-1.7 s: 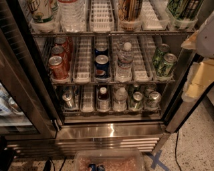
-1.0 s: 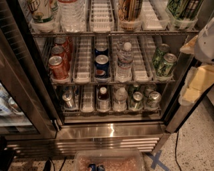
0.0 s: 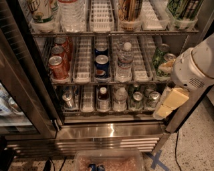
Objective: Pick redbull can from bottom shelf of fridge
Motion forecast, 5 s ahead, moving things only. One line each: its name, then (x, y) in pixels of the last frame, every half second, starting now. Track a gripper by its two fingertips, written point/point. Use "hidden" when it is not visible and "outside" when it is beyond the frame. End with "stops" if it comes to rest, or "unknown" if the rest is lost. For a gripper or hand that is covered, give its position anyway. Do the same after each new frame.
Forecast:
robot gripper with yellow fingers: (158, 67)/(155, 118) (148, 77)/(141, 124) (137, 88)/(127, 131) (131, 92)/(119, 133) (126, 97)/(113, 139) (109, 107)/(97, 148) (95, 112)/(84, 152) (86, 113)/(77, 153) (86, 113)/(75, 151) (87, 111)/(70, 147) (88, 108)/(66, 140)

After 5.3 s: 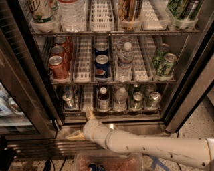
robot gripper with yellow fingers: (88, 107)/(66, 138) (91, 106)/(67, 135) (89, 105)/(66, 130) (85, 103)/(62, 124) (80, 102)/(59, 118) (76, 102)/(62, 112) (78, 101)/(62, 111) (77, 101)/(62, 109) (77, 100)/(62, 107) (76, 99)/(62, 106) (76, 99)/(63, 105)

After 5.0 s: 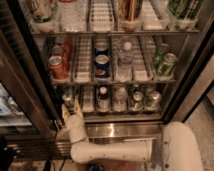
silver and blue Red Bull can: (69, 100) (69, 100) (70, 100) (69, 100) (69, 101) (69, 96) (70, 93) (71, 95) (74, 99) (83, 105) (98, 103)
second Red Bull can: (69, 93) (69, 93) (69, 93) (69, 93) (69, 93) hidden hidden hidden (68, 98) (68, 100) (69, 100)
robot gripper with yellow fingers: (76, 99)/(63, 105) (77, 98)/(63, 103) (76, 99)/(64, 103) (76, 99)/(64, 103) (76, 99)/(64, 103) (75, 93)/(63, 98) (76, 90)/(63, 95) (77, 91)/(64, 97) (80, 98)/(67, 104) (89, 103)/(77, 110) (103, 103)/(91, 109)

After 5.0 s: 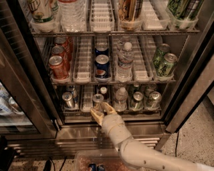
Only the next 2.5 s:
silver and blue Red Bull can: (98, 103) (105, 100) (103, 102) (103, 104) (104, 106) (104, 107)
robot gripper with yellow fingers: (103, 103)/(91, 109) (110, 100)/(97, 106) (108, 101)/(95, 108) (107, 103)/(95, 111) (108, 105)/(96, 114) (108, 107)/(97, 117)

